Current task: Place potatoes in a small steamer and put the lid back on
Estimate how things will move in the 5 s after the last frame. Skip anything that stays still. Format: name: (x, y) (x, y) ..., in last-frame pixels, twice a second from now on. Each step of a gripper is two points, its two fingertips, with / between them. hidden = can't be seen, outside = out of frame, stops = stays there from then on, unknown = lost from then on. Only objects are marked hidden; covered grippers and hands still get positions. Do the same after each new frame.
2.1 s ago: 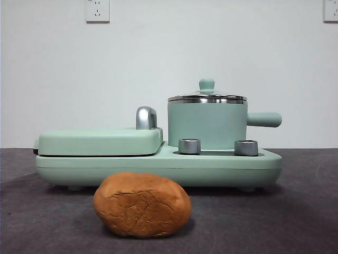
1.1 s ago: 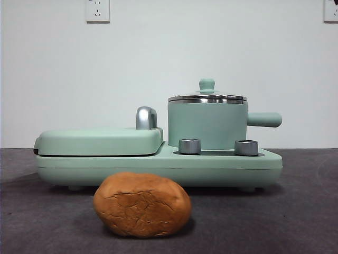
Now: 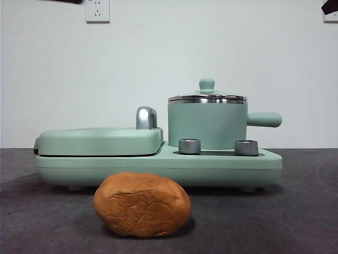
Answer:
glass lid with green knob: (208, 95) (208, 95) (208, 95) (208, 95) (208, 95) (208, 94) (206, 92) (188, 48) (148, 13) (103, 7) (63, 15)
left gripper: (82, 2)/(99, 0) (146, 35)/(163, 28) (188, 56)/(205, 50) (204, 80)/(221, 76) (202, 89)/(222, 87) (210, 88)/(219, 87) (208, 85)/(217, 84) (191, 37)/(199, 35) outside outside outside
right gripper: (324, 12)/(332, 11) (324, 12)/(332, 11) (323, 11)/(331, 10) (323, 11)/(331, 10) (323, 11)/(331, 10) (323, 11)/(331, 10) (323, 11)/(331, 10) (322, 11)/(330, 10) (301, 15)/(313, 15) (261, 36)/(275, 36) (206, 79)/(222, 75)

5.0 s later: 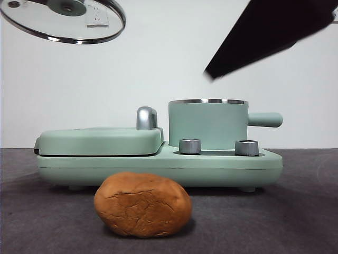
glass lid with green knob: (63, 16) (59, 4) (59, 4) (59, 4) (59, 4) (59, 4) (59, 4) (59, 4) (59, 4) (59, 4) (67, 7)
brown potato: (142, 205) (142, 205) (143, 201) (157, 112) (197, 0) (216, 23) (211, 71) (210, 106) hidden hidden hidden
right gripper: (208, 76)/(224, 72) (162, 159)/(178, 150) (142, 206)/(162, 191) (156, 114)/(182, 108) (191, 0)/(218, 0) (209, 21)/(235, 17) (204, 70)/(224, 67) (202, 107)/(221, 105) (207, 85)/(232, 86) (240, 9)/(271, 13) (280, 0)/(308, 2)

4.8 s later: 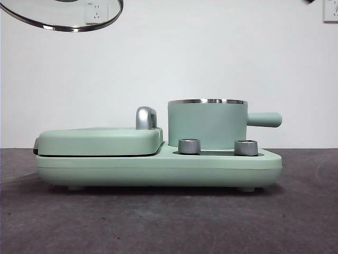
glass lid with green knob: (60, 4) (84, 13) (154, 47) (198, 78) (205, 87) (206, 92) (207, 93) (208, 93) (208, 94) (209, 95) (206, 94)
left gripper: outside outside (156, 33)/(166, 29) (199, 68)/(208, 66) (207, 79)/(215, 78) (209, 87)/(218, 85) (210, 88)/(219, 86) (211, 87)/(219, 85) (211, 88)/(220, 86) (211, 88)/(220, 87) (208, 88)/(217, 87)

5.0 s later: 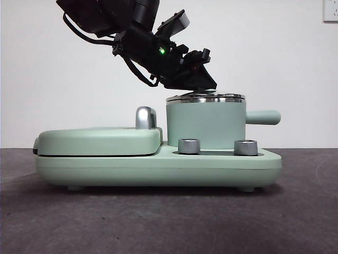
left gripper: (208, 88)/(217, 87) (208, 88)/(216, 87) (202, 89)/(217, 86) (140, 35)/(161, 23) (35, 4)/(55, 0) outside outside outside outside outside outside

